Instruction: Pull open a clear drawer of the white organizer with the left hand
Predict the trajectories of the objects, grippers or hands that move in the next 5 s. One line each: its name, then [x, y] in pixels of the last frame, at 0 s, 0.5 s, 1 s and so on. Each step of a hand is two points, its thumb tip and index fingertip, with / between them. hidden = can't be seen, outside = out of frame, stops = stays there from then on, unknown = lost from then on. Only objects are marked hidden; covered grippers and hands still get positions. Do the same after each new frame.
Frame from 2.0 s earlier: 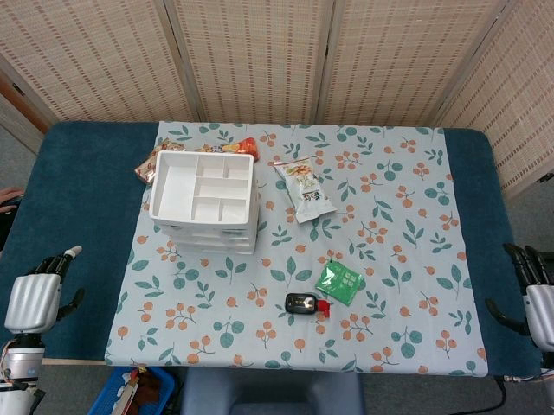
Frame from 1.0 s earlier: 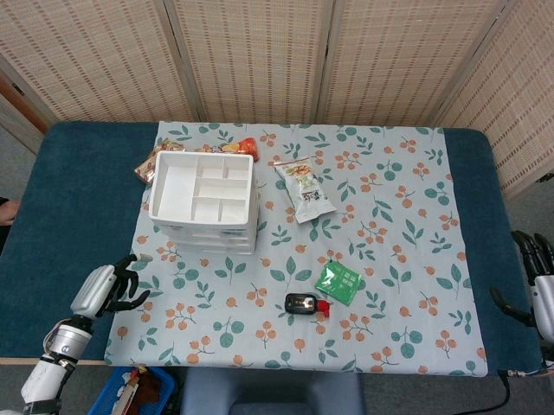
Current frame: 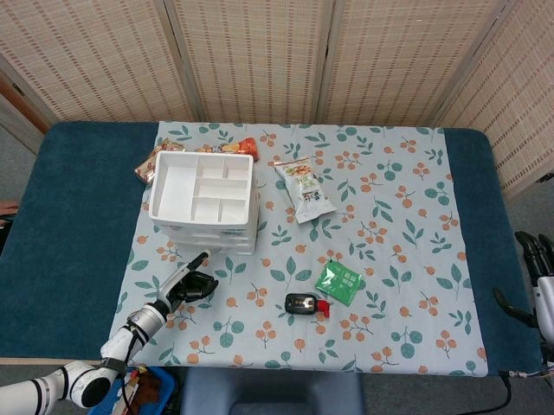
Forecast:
left robot hand: [217, 282]/[217, 250] [213, 268]/[210, 242] [214, 265]/[213, 241] [216, 262]/[216, 240] [216, 261]/[216, 240] [216, 263]/[216, 243] [213, 270]/[213, 249] [201, 282]/[200, 253] [185, 281]/[186, 249] [183, 274]/[185, 241] [188, 271]/[186, 240]
right robot hand: [494, 289]/[516, 233] [496, 290]/[518, 233] [498, 291]/[521, 235] [500, 292]/[522, 236] [500, 293]/[523, 237] [499, 292]/[522, 237] [498, 293]/[521, 238] [498, 292]/[521, 237] [499, 290]/[523, 233] [502, 290]/[526, 234] [506, 292]/[530, 236]

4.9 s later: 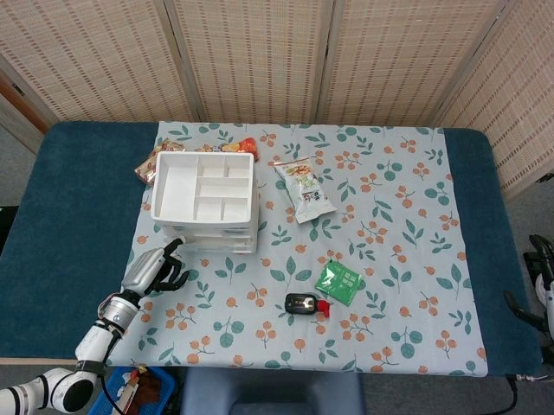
clear plastic drawer: [210, 225] [210, 226] [211, 231] [211, 238] [211, 247] [210, 254] [209, 257] stops
small metal chain: hidden hidden hidden [203, 240] [202, 249] [202, 256] [202, 260] stops
left robot hand: [188, 271]/[185, 239] [190, 271]/[190, 240] [190, 274]/[191, 246] [189, 280]/[191, 254] [187, 290]/[190, 265] [186, 299]/[190, 273] [185, 304]/[190, 276] [184, 305]/[190, 277] [180, 299]/[187, 270] [179, 283]/[188, 254] [191, 269]/[204, 246]
right robot hand: [506, 291]/[530, 236] [507, 293]/[533, 238] [506, 292]/[531, 237] [504, 291]/[529, 237] [502, 291]/[527, 236] [502, 291]/[526, 237] [502, 291]/[525, 237] [501, 291]/[525, 237] [503, 290]/[527, 235] [508, 287]/[534, 230] [512, 287]/[539, 229]

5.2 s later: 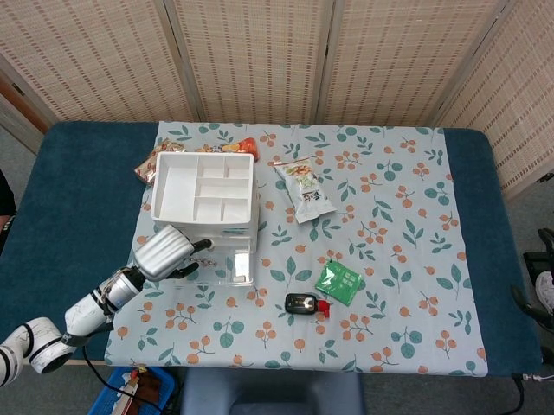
small metal chain: [202, 261] [202, 261] [202, 261] [202, 261] [202, 261] [201, 262] [201, 263] [201, 263] [199, 262] [190, 265] [174, 277]
left robot hand: [197, 265]/[212, 246] [199, 265]/[213, 247] [197, 270]/[210, 251] [197, 269]/[208, 250] [198, 268]/[207, 250] [199, 268]/[206, 250] [200, 267]/[205, 251] [201, 267]/[204, 253] [200, 265]/[202, 252] [191, 269]/[194, 254] [174, 281]/[177, 266]

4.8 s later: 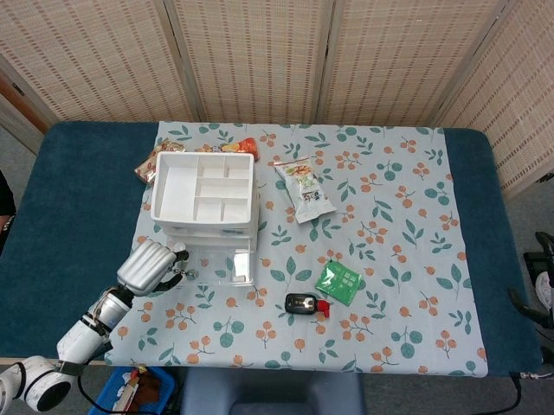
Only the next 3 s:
small metal chain: [181, 271] [163, 284] [175, 303] [185, 312] [191, 311] stops
left robot hand: [181, 276]/[184, 261] [163, 288]/[166, 274] [173, 306]/[176, 295] [185, 315]/[190, 304] [182, 314]/[189, 301] [156, 304]/[160, 290] [112, 293]/[113, 272]
right robot hand: [510, 290]/[537, 233] [508, 289]/[533, 233] [507, 289]/[533, 233] [509, 291]/[536, 234] [510, 290]/[537, 234] [509, 290]/[537, 233] [501, 290]/[525, 234]

